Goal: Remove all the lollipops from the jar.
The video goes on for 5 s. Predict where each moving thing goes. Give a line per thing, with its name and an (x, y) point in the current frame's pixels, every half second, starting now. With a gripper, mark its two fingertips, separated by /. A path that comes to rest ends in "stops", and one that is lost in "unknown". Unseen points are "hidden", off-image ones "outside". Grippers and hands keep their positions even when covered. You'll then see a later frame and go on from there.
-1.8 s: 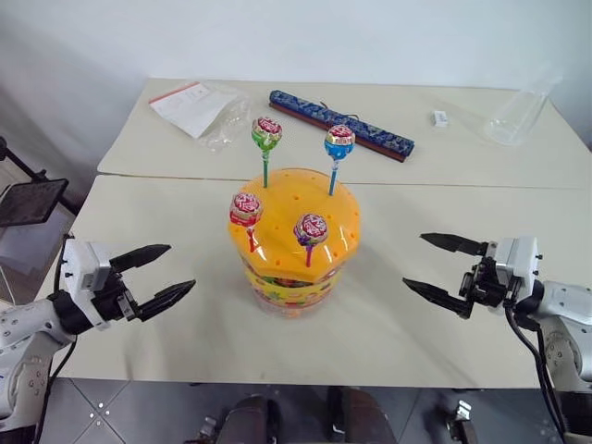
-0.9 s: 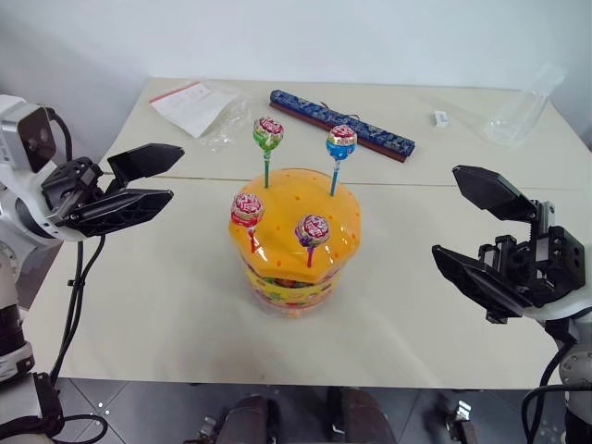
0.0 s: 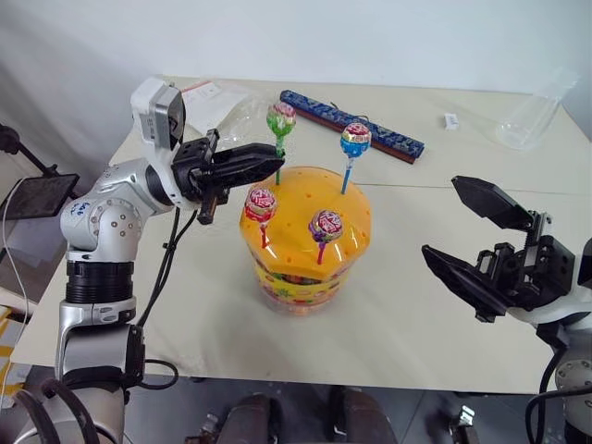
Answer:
green lollipop: (280, 133) (173, 77) (158, 257) (158, 278) (158, 278) (161, 277) (158, 279) (158, 278) (155, 280) (151, 283) (150, 284)
red lollipop: (261, 211) (241, 218) (260, 217) (255, 216) (253, 216) (259, 214) (184, 224) (123, 263) (132, 271) (134, 276) (132, 277)
purple lollipop: (326, 231) (309, 231) (328, 233) (324, 230) (323, 230) (327, 229) (325, 234) (325, 236) (318, 236) stops
blue lollipop: (353, 149) (333, 149) (354, 151) (348, 149) (347, 149) (352, 149) (349, 149) (349, 150) (342, 150) (338, 150) (336, 150)
left gripper: (280, 153)/(285, 161) (182, 104)/(186, 107) (156, 266)/(161, 268) (129, 231)/(147, 263) (245, 181)/(234, 245) (264, 228)/(265, 253) (190, 239)/(193, 251) (128, 277)/(131, 278) (118, 257)/(127, 271) (126, 218)/(128, 244) (135, 198)/(125, 235)
right gripper: (452, 179)/(422, 246) (427, 187)/(408, 268) (396, 240)/(401, 324) (410, 238)/(411, 316) (415, 228)/(414, 313) (413, 227)/(407, 311) (389, 244)/(393, 327) (370, 260)/(379, 338) (383, 232)/(388, 309) (348, 218)/(361, 298) (304, 229)/(319, 293)

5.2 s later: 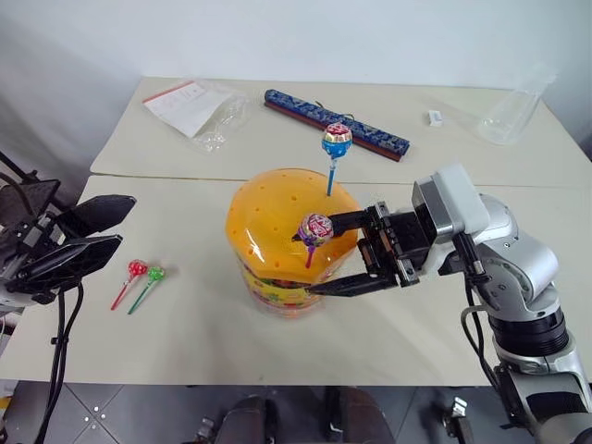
green lollipop: (150, 284) (147, 285) (155, 282) (153, 283) (144, 287) (143, 287) (142, 288) (142, 288) (142, 288) (143, 285) (138, 290)
purple lollipop: (315, 234) (325, 227) (448, 170) (467, 261) (460, 304) (461, 301) (462, 300) (462, 300) (462, 300) (463, 299) (457, 295)
blue lollipop: (335, 150) (337, 149) (348, 150) (342, 151) (326, 151) (325, 150) (325, 150) (325, 150) (375, 70) (504, 222) (519, 279)
left gripper: (136, 200)/(122, 239) (128, 194)/(109, 240) (171, 213)/(156, 259) (167, 222)/(160, 261) (132, 203)/(130, 233) (135, 203)/(131, 234) (136, 203)/(131, 234) (148, 203)/(142, 237) (151, 196)/(145, 231) (199, 234)/(188, 279) (189, 251)/(184, 289)
right gripper: (292, 238)/(304, 290) (302, 241)/(304, 250) (429, 189)/(427, 195) (441, 200)/(437, 217) (404, 152)/(398, 185) (352, 165)/(349, 183) (345, 172)/(344, 188) (303, 161)/(305, 198) (338, 93)/(338, 101) (498, 230)/(496, 234) (534, 262)/(516, 284)

